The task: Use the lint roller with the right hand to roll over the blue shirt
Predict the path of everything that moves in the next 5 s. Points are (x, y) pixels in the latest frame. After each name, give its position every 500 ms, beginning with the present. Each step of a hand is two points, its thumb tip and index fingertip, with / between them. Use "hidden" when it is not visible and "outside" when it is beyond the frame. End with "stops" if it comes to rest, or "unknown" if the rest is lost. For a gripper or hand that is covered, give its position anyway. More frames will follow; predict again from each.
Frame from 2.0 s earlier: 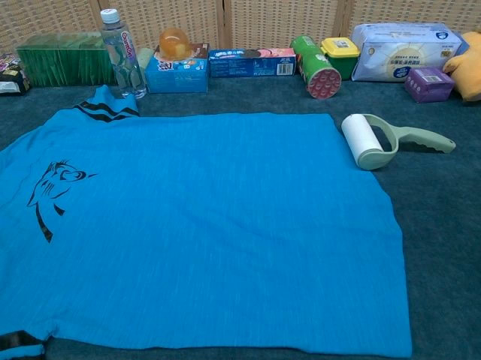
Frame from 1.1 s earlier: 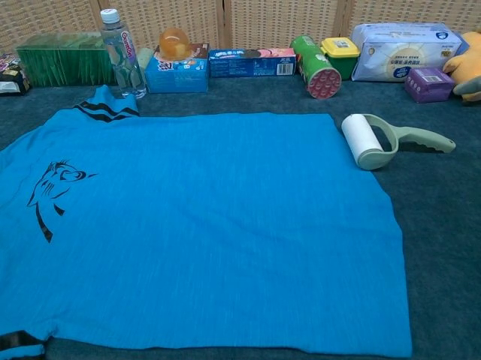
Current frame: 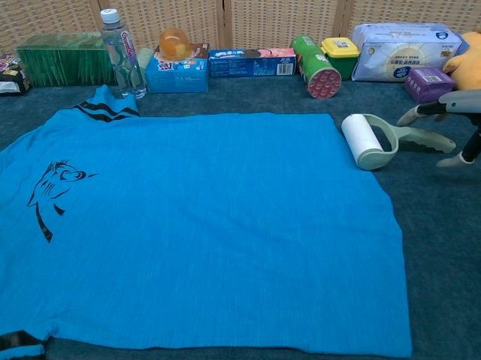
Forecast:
pale green lint roller: (392, 141) (394, 141) (399, 142) (399, 140) (399, 140) (399, 131) (389, 103) (358, 93) (325, 105) (310, 114) (305, 121)
right robot hand: (437, 164)/(398, 124) (429, 161)/(398, 127) (421, 157)/(398, 126) (419, 153)/(400, 127) (416, 150)/(399, 125) (415, 135)/(396, 116) (410, 100)/(388, 87) (382, 86)/(357, 71) (348, 97)/(318, 82) (330, 107)/(299, 94) (323, 114)/(294, 102)

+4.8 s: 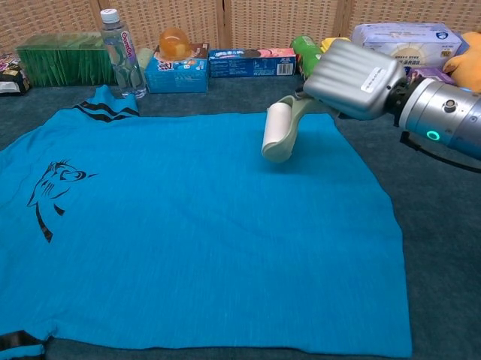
pale green lint roller: (309, 115) (301, 128) (278, 133) (256, 139) (261, 143) (302, 141) (344, 136) (356, 134) (332, 135) (302, 144) (275, 154)
right robot hand: (328, 108)/(298, 96) (317, 120)/(290, 110) (291, 126)/(265, 116) (267, 132)/(241, 122) (272, 135)/(246, 125) (315, 132)/(289, 120) (358, 128)/(330, 116) (370, 128)/(340, 115) (337, 133)/(310, 119) (304, 144)/(276, 129) (276, 155)/(248, 139)

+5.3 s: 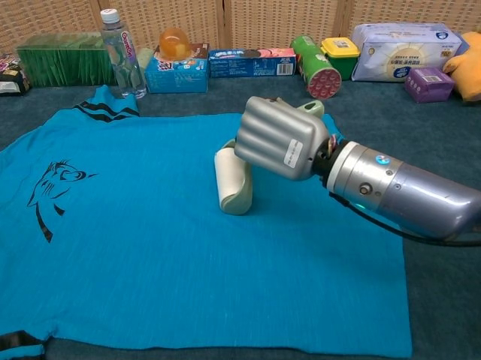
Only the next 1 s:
pale green lint roller: (262, 160) (321, 115) (378, 123)
right robot hand: (263, 160)/(236, 144) (332, 110)/(304, 96) (398, 111)/(337, 79)

